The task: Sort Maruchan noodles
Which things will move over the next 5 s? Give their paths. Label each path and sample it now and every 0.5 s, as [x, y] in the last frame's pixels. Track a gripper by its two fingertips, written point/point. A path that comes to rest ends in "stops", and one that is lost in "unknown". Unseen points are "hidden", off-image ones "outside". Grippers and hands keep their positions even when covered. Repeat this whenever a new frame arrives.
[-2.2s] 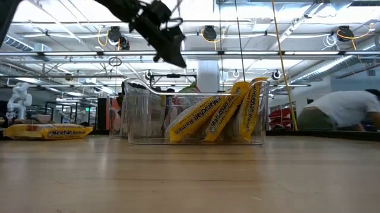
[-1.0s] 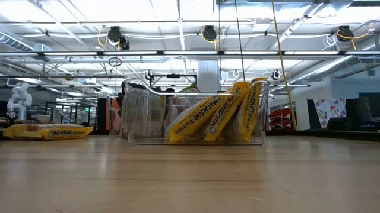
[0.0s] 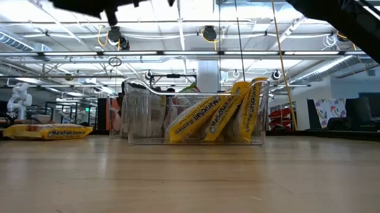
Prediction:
yellow Maruchan ramen packet: [48, 131] [48, 131] [48, 131] [48, 131] [48, 131] [48, 131] [46, 132] [43, 133] [38, 133] [39, 133] [45, 132]
robot's left gripper: outside outside [25, 46]/[24, 44] [45, 83]/[46, 82] [53, 105]/[54, 105] [54, 116]/[55, 117] [51, 127]/[52, 127] [46, 129]/[47, 129] [49, 122]/[49, 120] [60, 116]/[61, 115] [56, 68]/[57, 66]
robot's right gripper: outside/[53, 0] [36, 6]/[43, 12] outside outside outside outside outside outside outside outside outside

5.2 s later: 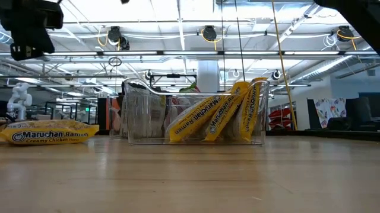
clear plastic bin of yellow ramen: [197, 115] [197, 115] [197, 115] [197, 115] [197, 115] [205, 115] [213, 115] [214, 115] [218, 115] [222, 114] [222, 114]
robot's left gripper: [53, 54]/[53, 52] [22, 48]/[22, 46] [19, 46]/[19, 44] [16, 47]/[15, 45] [16, 47]/[15, 45] [16, 47]/[16, 45] [16, 47]/[15, 45] [16, 47]/[15, 45] [16, 47]/[15, 45] outside outside
robot's right gripper: outside [31, 16]/[39, 22] outside outside [5, 127]/[8, 115] [42, 128]/[47, 121] [58, 127]/[62, 121] [53, 127]/[57, 122] [58, 126]/[60, 124] [48, 56]/[48, 56] outside

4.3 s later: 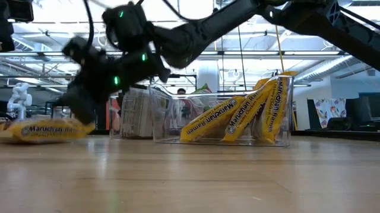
yellow Maruchan ramen packet: [48, 130] [47, 131] [47, 131] [47, 131] [47, 131] [46, 132] [43, 133] [35, 135] stops
robot's left gripper: [9, 44]/[9, 41] outside outside [26, 65]/[27, 63] [33, 94]/[35, 94] [40, 113]/[41, 112] [27, 128]/[28, 128] [12, 124]/[13, 123] [10, 107]/[11, 105] [27, 52]/[28, 50] [12, 31]/[12, 28]
robot's right gripper: [53, 104]/[53, 104] outside outside outside outside outside outside outside outside outside outside

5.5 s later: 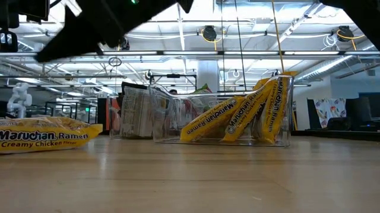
robot's right gripper: [34, 53]/[34, 53] [29, 59]/[32, 58] [12, 86]/[15, 77] [45, 109]/[45, 97] [53, 106]/[57, 99] [61, 113]/[65, 109] [63, 114]/[66, 112] [75, 122]/[78, 119] [78, 142]/[81, 139] [76, 138]/[76, 138] [73, 116]/[73, 116]

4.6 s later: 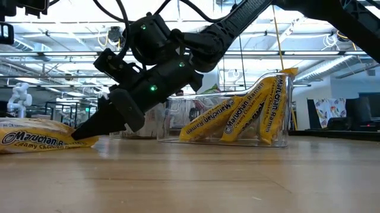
yellow Maruchan ramen packet: [39, 135] [40, 126] [59, 95] [77, 63] [96, 32] [137, 46] [173, 59] [186, 68] [193, 71] [196, 69] [201, 62]
robot's right gripper: [76, 137]/[76, 137] [72, 109]/[72, 109] [79, 73]/[79, 73] [89, 44]/[89, 44] [111, 3]/[111, 3] [156, 15]/[156, 15] [177, 33]/[177, 33] [196, 47]/[196, 47] [208, 53]/[208, 53] [206, 49]/[206, 49] [204, 37]/[204, 37]

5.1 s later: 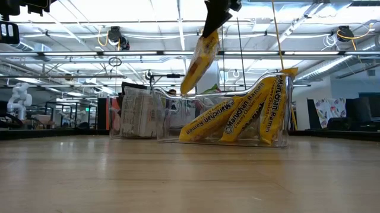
yellow Maruchan ramen packet: [200, 62] [197, 90] [195, 96] [191, 105] [190, 111] [190, 114] stops
robot's left gripper: outside outside outside outside outside outside [12, 6]/[12, 2] [65, 53]/[65, 51] [123, 72]/[124, 70] [146, 98]/[146, 97] [154, 95]/[155, 94]
robot's right gripper: [204, 37]/[204, 37] [200, 63]/[200, 63] [198, 68]/[198, 68] [195, 73]/[195, 73] [200, 89]/[200, 89] [189, 82]/[190, 82] [191, 46]/[194, 47] [246, 34]/[247, 37] [286, 40]/[286, 40] [311, 83]/[311, 83] [295, 99]/[295, 99]

